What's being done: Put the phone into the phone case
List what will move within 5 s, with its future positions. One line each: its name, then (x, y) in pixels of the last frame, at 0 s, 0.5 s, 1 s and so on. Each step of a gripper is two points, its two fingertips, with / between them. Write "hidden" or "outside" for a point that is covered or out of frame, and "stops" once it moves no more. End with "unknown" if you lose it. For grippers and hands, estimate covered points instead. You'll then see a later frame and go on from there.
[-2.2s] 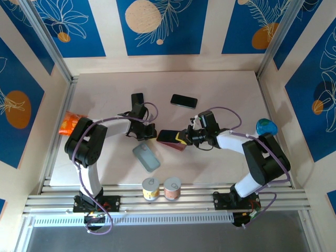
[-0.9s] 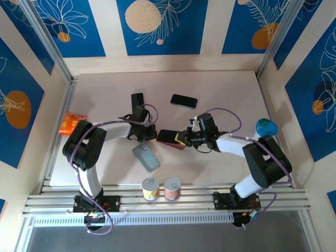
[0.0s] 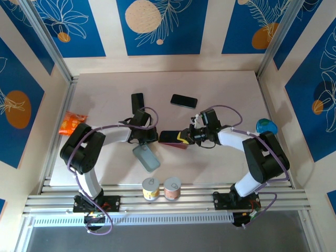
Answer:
robot's left gripper: (158, 140)/(158, 140) (161, 139)/(161, 139) (160, 132)/(161, 132) (155, 136)/(155, 136) (155, 137)/(156, 137) (155, 136)/(155, 136) (159, 132)/(159, 132) (160, 134)/(160, 134) stops
robot's right gripper: (178, 138)/(179, 139) (178, 138)/(179, 138) (177, 137)/(178, 138) (177, 137)/(178, 137) (176, 137)/(177, 137) (176, 136)/(177, 137) (175, 136)/(176, 137) (176, 136)/(176, 137) (177, 139)/(180, 140) (177, 137)/(183, 140) (180, 139)/(187, 142)

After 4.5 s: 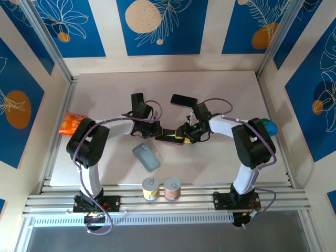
robot's left gripper: (162, 134)/(162, 134) (162, 133)/(162, 133) (160, 132)/(160, 132) (158, 131)/(158, 131) (151, 134)/(152, 133) (152, 138)/(153, 138) (152, 138)/(153, 138) (153, 138)/(153, 138) (155, 136)/(156, 136) (157, 131)/(157, 131) (159, 132)/(159, 132)
robot's right gripper: (177, 137)/(183, 140) (180, 139)/(187, 142) (185, 141)/(185, 141) (183, 142)/(183, 142) (182, 142)/(182, 142) (182, 142)/(182, 142) (182, 142)/(182, 142) (181, 142)/(181, 142) (181, 136)/(181, 136) (183, 142)/(183, 142) (180, 143)/(180, 143)

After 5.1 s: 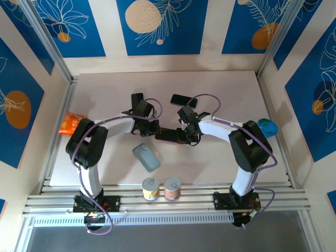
robot's right gripper: (180, 143)/(180, 143) (180, 144)/(180, 144) (179, 145)/(179, 145) (178, 145)/(178, 145) (181, 140)/(181, 140) (183, 138)/(183, 138) (183, 141)/(183, 141) (182, 142)/(182, 142) (181, 144)/(181, 144) (181, 142)/(181, 142) (186, 131)/(186, 131)

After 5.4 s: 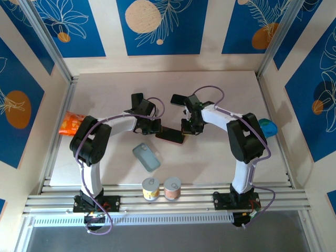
black smartphone: (170, 134) (170, 134) (170, 134) (168, 131) (166, 126) (164, 122) (162, 110) (162, 102) stops
red phone case: (170, 135) (170, 135) (170, 135) (168, 131) (166, 127) (164, 123) (162, 110) (162, 103) stops
robot's left gripper: (161, 132)/(161, 132) (161, 132)/(161, 132) (161, 131)/(161, 131) (164, 122)/(164, 122) (154, 115)/(155, 115) (145, 127)/(146, 127) (142, 132)/(142, 132) (138, 134)/(139, 134) (139, 138)/(141, 138) stops
robot's right gripper: (185, 134)/(185, 134) (184, 135)/(184, 135) (184, 135)/(184, 135) (179, 141)/(179, 141) (174, 145)/(174, 145) (166, 136)/(166, 136) (159, 121)/(159, 121) (161, 112)/(161, 112) (166, 95)/(172, 97) (190, 100)/(190, 100) (193, 104)/(193, 104)

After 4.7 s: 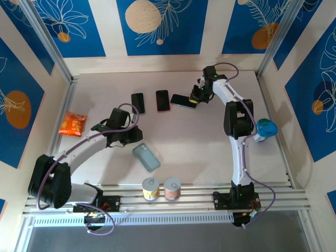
black smartphone with bluish edge: (184, 101) (184, 101) (190, 108) (194, 113) (194, 113) (194, 112) (190, 114) (186, 116) stops
robot's right gripper: (191, 100)/(191, 100) (193, 105)/(193, 105) (195, 111)/(195, 111) (185, 125)/(185, 125) (203, 112)/(203, 112) (205, 117)/(205, 117) (200, 120)/(200, 120) (180, 124)/(180, 124) (186, 106)/(186, 106) (194, 112)/(194, 112) (194, 114)/(194, 114)

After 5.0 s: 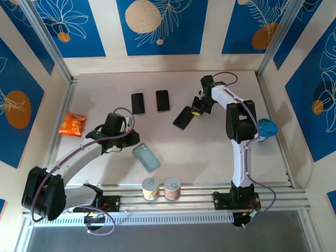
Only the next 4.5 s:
black smartphone with bluish edge: (184, 118) (182, 128) (182, 132) stops
robot's left gripper: (137, 139)/(139, 139) (151, 138)/(153, 138) (170, 146)/(171, 146) (176, 150)/(177, 150) (176, 146)/(176, 146) (172, 139)/(172, 139) (171, 136)/(171, 136) (168, 129)/(168, 129) (158, 117)/(159, 117) (151, 123)/(152, 123)
robot's right gripper: (194, 114)/(194, 114) (194, 132)/(194, 132) (192, 141)/(192, 141) (198, 128)/(198, 128) (192, 115)/(192, 115) (186, 116)/(192, 117) (184, 121)/(190, 122) (182, 132)/(190, 132) (172, 128)/(185, 124) (173, 133)/(185, 126)

